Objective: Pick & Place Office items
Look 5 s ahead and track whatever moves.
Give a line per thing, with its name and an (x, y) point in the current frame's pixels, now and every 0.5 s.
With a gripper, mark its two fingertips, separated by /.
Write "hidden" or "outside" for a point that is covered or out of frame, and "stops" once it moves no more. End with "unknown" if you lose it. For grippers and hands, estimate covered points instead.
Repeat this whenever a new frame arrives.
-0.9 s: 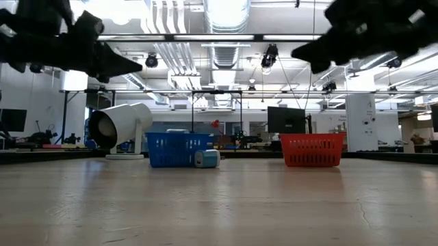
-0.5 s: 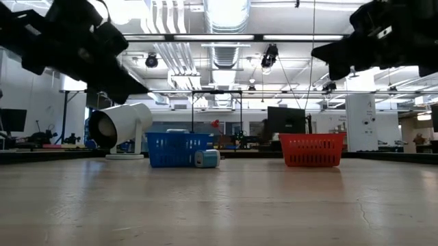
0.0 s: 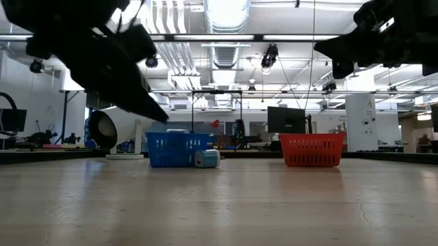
teal and white charger: (207, 159) (207, 159) (207, 159) (207, 159) (207, 159) (208, 159) (204, 135) (150, 60) (114, 84) (114, 72) (136, 95)
robot's left gripper: (165, 118)/(165, 118) (170, 150)/(170, 150) (194, 119)/(194, 119) (212, 131)/(215, 132) (206, 153)/(214, 162) (208, 160)/(213, 167) (211, 141)/(211, 145) (162, 64)/(161, 60) (121, 86)/(119, 81) (120, 77)/(118, 71) (153, 85)/(156, 83)
robot's right gripper: (314, 47)/(314, 47) (314, 52)/(314, 52) (314, 51)/(314, 51) (314, 51)/(314, 51) (314, 52)/(314, 52) (314, 54)/(314, 54) (314, 55)/(314, 55) (314, 54)/(314, 54) (314, 42)/(314, 42) (317, 39)/(317, 39) (316, 37)/(316, 37)

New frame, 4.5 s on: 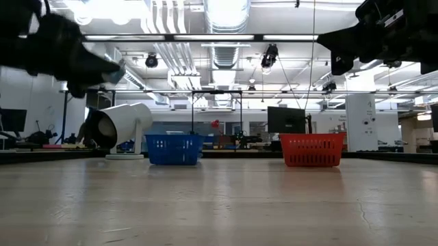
teal and white charger: (114, 72) (136, 95) (159, 117) (182, 139) stops
robot's left gripper: (120, 77)/(118, 71) (153, 85)/(156, 83) (187, 134)/(191, 134) (180, 121)/(188, 121) (164, 52)/(166, 44) (133, 56)/(133, 55) (117, 47)/(117, 47) (115, 58)/(115, 58) stops
robot's right gripper: (317, 39)/(317, 39) (316, 37)/(316, 37) (313, 47)/(313, 47) (313, 47)/(313, 47) (313, 44)/(313, 44) (316, 36)/(316, 36) (334, 34)/(334, 34) (342, 40)/(342, 40) stops

